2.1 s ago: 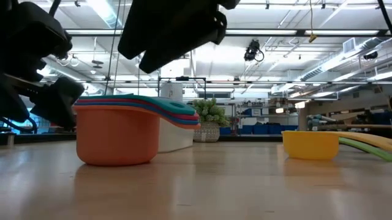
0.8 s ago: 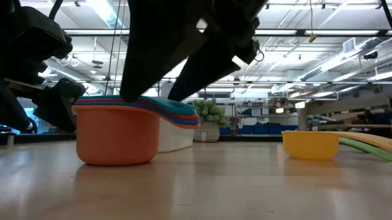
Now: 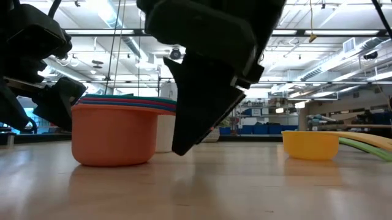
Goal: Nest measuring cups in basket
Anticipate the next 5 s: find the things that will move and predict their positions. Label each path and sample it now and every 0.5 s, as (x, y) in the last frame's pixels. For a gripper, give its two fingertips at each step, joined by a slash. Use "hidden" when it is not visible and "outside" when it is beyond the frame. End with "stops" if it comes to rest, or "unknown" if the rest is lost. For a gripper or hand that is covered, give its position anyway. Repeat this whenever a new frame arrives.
orange measuring cup: (124, 132) (124, 131) (131, 131) (157, 128) (201, 127) (208, 131) (200, 134) (200, 134) (200, 134) (200, 134) (204, 134)
blue measuring cup: (127, 122) (128, 122) (134, 121) (160, 118) (203, 116) (212, 119) (205, 120) (205, 120) (205, 120) (205, 120) (208, 120)
red measuring cup: (130, 116) (130, 115) (137, 115) (162, 112) (205, 109) (215, 111) (208, 113) (208, 113) (208, 113) (208, 113) (211, 113)
teal measuring cup: (133, 110) (133, 109) (140, 109) (165, 106) (208, 102) (217, 105) (211, 106) (211, 106) (211, 106) (211, 106) (215, 106)
robot's left gripper: (72, 129)/(26, 125) (72, 128)/(27, 124) (72, 128)/(27, 124) (72, 128)/(27, 124) (72, 128)/(27, 123) (71, 129)/(25, 123) (71, 129)/(25, 124) (71, 129)/(24, 122) (87, 125)/(42, 114) (115, 149)/(70, 152) (148, 164)/(118, 176)
robot's right gripper: (180, 150)/(194, 141) (161, 144)/(175, 142) (178, 149)/(183, 146) (210, 144)/(212, 140) (284, 133)/(277, 126) (283, 135)/(278, 131) (358, 134)/(331, 134) (373, 73)/(354, 75) (333, 76)/(324, 76) (328, 86)/(325, 87) (291, 108)/(297, 110)

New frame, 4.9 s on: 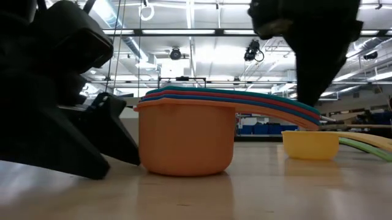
orange measuring cup: (200, 134) (214, 134) (223, 134) stops
blue measuring cup: (205, 120) (219, 120) (227, 120) stops
red measuring cup: (208, 113) (222, 112) (230, 112) stops
teal measuring cup: (211, 106) (225, 105) (234, 105) stops
yellow measuring cup: (323, 144) (323, 144) (324, 143) (324, 143) (323, 141) (315, 117) (297, 72) (271, 33) (244, 23) (236, 43) (241, 69)
robot's left gripper: (139, 162)/(106, 174) (156, 162)/(125, 176) (129, 159)/(71, 179) (89, 129)/(40, 129) (78, 127)/(31, 124) (79, 127)/(32, 123) (79, 126)/(33, 123) (79, 127)/(33, 124) (81, 126)/(35, 124) (85, 124)/(41, 122) (84, 123)/(39, 119)
robot's right gripper: (300, 108)/(305, 109) (299, 133)/(304, 129) (302, 147)/(304, 142) (304, 150)/(304, 147) (313, 148)/(313, 148) (309, 137)/(309, 137) (278, 70)/(278, 70) (264, 37)/(264, 37) outside (207, 37)/(207, 37) (216, 68)/(216, 69)

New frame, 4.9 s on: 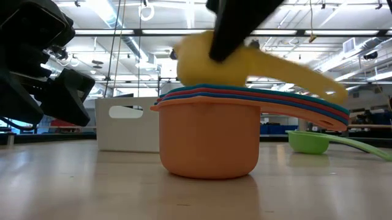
yellow measuring cup: (240, 66) (244, 79) (238, 98) stops
green measuring cup: (324, 143) (324, 143) (324, 143) (324, 143) (324, 143) (324, 143) (324, 143) (324, 143) (321, 143) (317, 137) (314, 128)
robot's right gripper: (214, 60)/(214, 60) (220, 78)/(218, 80) (247, 73)/(241, 79) (309, 105)/(291, 106) (352, 125)/(322, 123) (376, 113)/(353, 103) (340, 111)/(339, 107) (336, 141)/(343, 132) (338, 158)/(339, 148) (341, 156)/(338, 149) (341, 148)/(337, 142)

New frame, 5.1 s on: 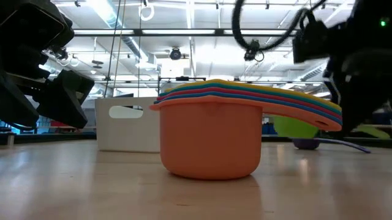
blue measuring cup: (227, 120) (227, 120) (227, 120) (227, 120) (221, 120) (221, 120) (221, 120) (220, 120) stops
red measuring cup: (230, 112) (230, 112) (230, 112) (230, 112) (222, 111) stops
teal measuring cup: (233, 105) (233, 105) (233, 105) (233, 105) (224, 103) stops
yellow measuring cup: (236, 97) (236, 97) (236, 97) (236, 97) (225, 97) stops
green measuring cup: (313, 126) (289, 68) (261, 23) (241, 53) (239, 68) (239, 68) (238, 71) (232, 80) (225, 92) stops
robot's right gripper: (337, 139)/(332, 133) (308, 84)/(305, 88) (275, 36)/(270, 56) (274, 74)/(266, 77) (278, 92)/(266, 88) (278, 89)/(262, 84) (279, 90)/(260, 84) (272, 94)/(253, 87) (290, 93)/(267, 88) (286, 88)/(266, 83) (287, 110)/(260, 107)

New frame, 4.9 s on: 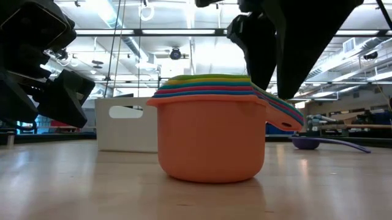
robot's left gripper: (81, 124)/(35, 118) (81, 124)/(35, 117) (82, 122)/(36, 114) (77, 123)/(26, 114) (77, 122)/(27, 113) (77, 122)/(27, 112) (77, 122)/(27, 112) (75, 123)/(24, 113) (75, 123)/(24, 113) (75, 123)/(24, 114) (69, 79)/(16, 62)
robot's right gripper: (285, 99)/(259, 98) (311, 117)/(276, 113) (273, 63)/(252, 78) (268, 82)/(249, 98) (298, 108)/(270, 118) (306, 108)/(276, 118) (352, 126)/(315, 122) (324, 78)/(304, 76) (295, 53)/(288, 50) (310, 87)/(307, 84) (318, 122)/(322, 114)

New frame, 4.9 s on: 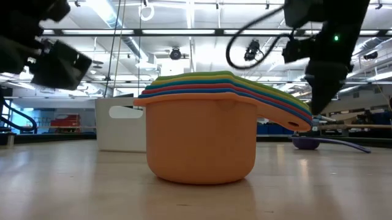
purple measuring cup: (319, 143) (319, 143) (319, 143) (316, 143) (309, 136) (302, 116) (292, 73) (263, 41) (235, 30) (232, 36) (224, 42)
robot's left gripper: (72, 89)/(18, 73) (64, 67)/(11, 47) (63, 70)/(11, 50) (65, 70)/(13, 51) (64, 70)/(13, 51) (65, 71)/(15, 51) (70, 71)/(24, 52) (70, 71)/(25, 52) (70, 71)/(25, 53) (74, 70)/(31, 52) (78, 69)/(38, 52)
robot's right gripper: (315, 115)/(319, 107) (324, 139)/(329, 131) (323, 150)/(326, 142) (323, 151)/(325, 147) (325, 151)/(326, 147) (307, 126)/(307, 128) (297, 82)/(293, 94) (271, 45)/(266, 63) (240, 30)/(231, 45) (271, 64)/(249, 67) (251, 68)/(231, 69)

